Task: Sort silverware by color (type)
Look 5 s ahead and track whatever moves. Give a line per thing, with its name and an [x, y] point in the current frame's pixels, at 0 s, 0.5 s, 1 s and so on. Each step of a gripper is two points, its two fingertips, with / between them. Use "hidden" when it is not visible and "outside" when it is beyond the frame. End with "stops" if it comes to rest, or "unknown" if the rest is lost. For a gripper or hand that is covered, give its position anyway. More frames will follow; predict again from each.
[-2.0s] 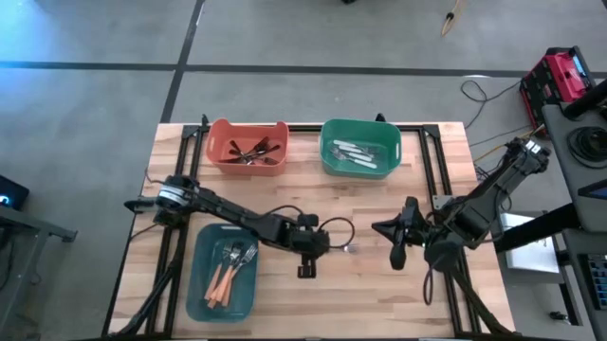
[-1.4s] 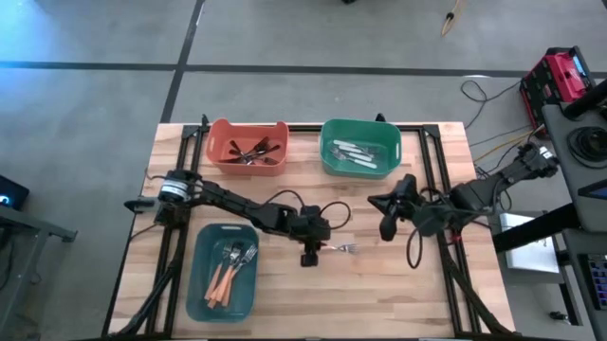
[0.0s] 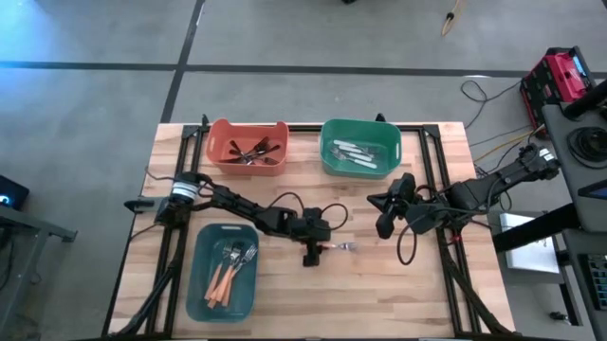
orange-handled fork: [329, 246] [329, 243] [327, 238] [312, 239] [278, 263] [254, 275] [245, 269] [238, 266] [240, 271] [243, 276] [244, 278]
robot's left gripper: [328, 240]/[328, 250] [327, 244]/[327, 246] [330, 241]/[330, 243] [326, 220]/[327, 222] [291, 234]/[292, 236] [234, 282]/[236, 283] [223, 272]/[225, 273] [228, 262]/[230, 263] [227, 262]/[235, 266] [234, 268]/[239, 271] [230, 278]/[230, 278]

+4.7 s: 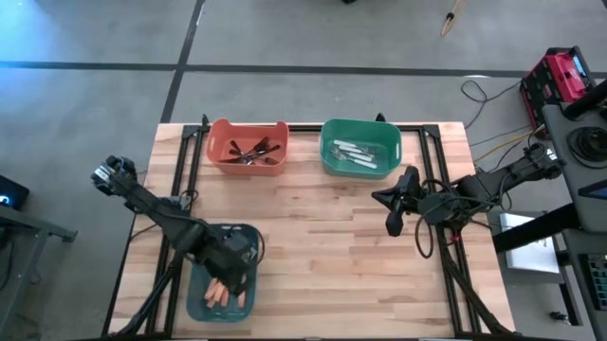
robot's left gripper: [232, 278]/[233, 279] [229, 272]/[229, 272] [227, 275]/[227, 275] [224, 275]/[224, 275] [224, 275]/[224, 275] [226, 277]/[226, 277] [227, 280]/[227, 280] [234, 271]/[234, 271] [228, 265]/[228, 265] [226, 269]/[226, 269] [219, 274]/[219, 274]

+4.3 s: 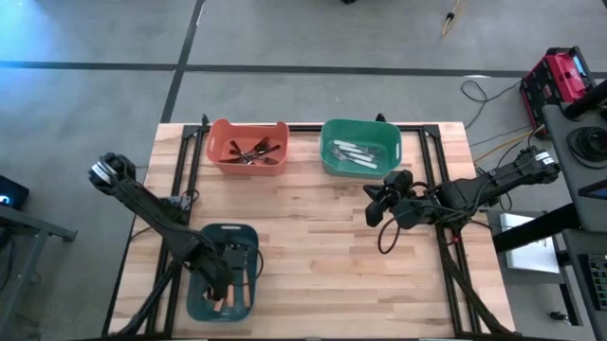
robot's left gripper: [231, 272]/[231, 272] [218, 279]/[218, 279] [218, 269]/[222, 273] [214, 271]/[221, 276] [212, 271]/[220, 275] [218, 273]/[225, 278] [215, 268]/[222, 274] [216, 269]/[222, 273] [218, 270]/[221, 273] [223, 277]/[225, 278] [224, 281]/[226, 282]

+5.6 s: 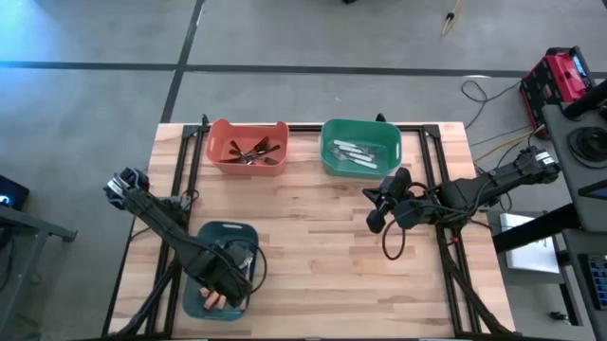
robot's left gripper: [221, 282]/[223, 284] [236, 285]/[236, 285] [236, 278]/[236, 278] [231, 273]/[231, 273] [229, 271]/[233, 274] [223, 274]/[231, 281] [223, 273]/[231, 280] [225, 276]/[232, 283] [226, 277]/[234, 284] stops

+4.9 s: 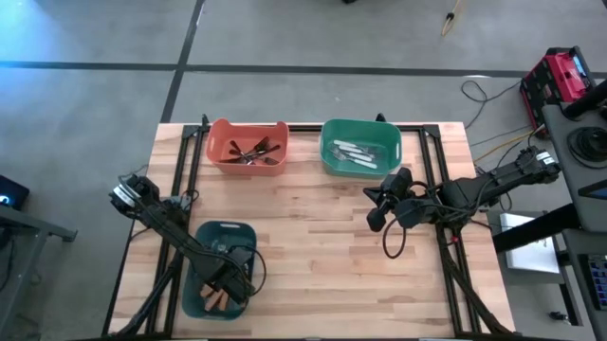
robot's left gripper: [229, 281]/[230, 282] [227, 282]/[228, 283] [217, 272]/[218, 273] [214, 270]/[218, 272] [218, 276]/[228, 279] [232, 271]/[241, 276] [226, 264]/[234, 270] [225, 268]/[232, 275] [225, 270]/[232, 277] [225, 269]/[231, 275] [232, 277]/[233, 277]

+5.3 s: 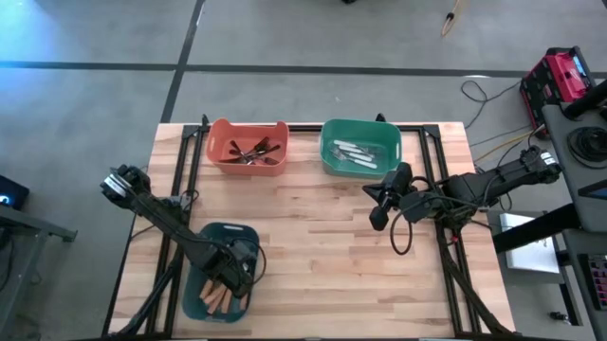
robot's left gripper: [233, 277]/[233, 278] [234, 279]/[235, 280] [230, 275]/[231, 276] [230, 270]/[231, 270] [229, 270]/[231, 270] [228, 270]/[231, 270] [229, 265]/[231, 266] [228, 264]/[230, 265] [226, 263]/[230, 264] [229, 267]/[236, 269] [224, 266]/[230, 270]

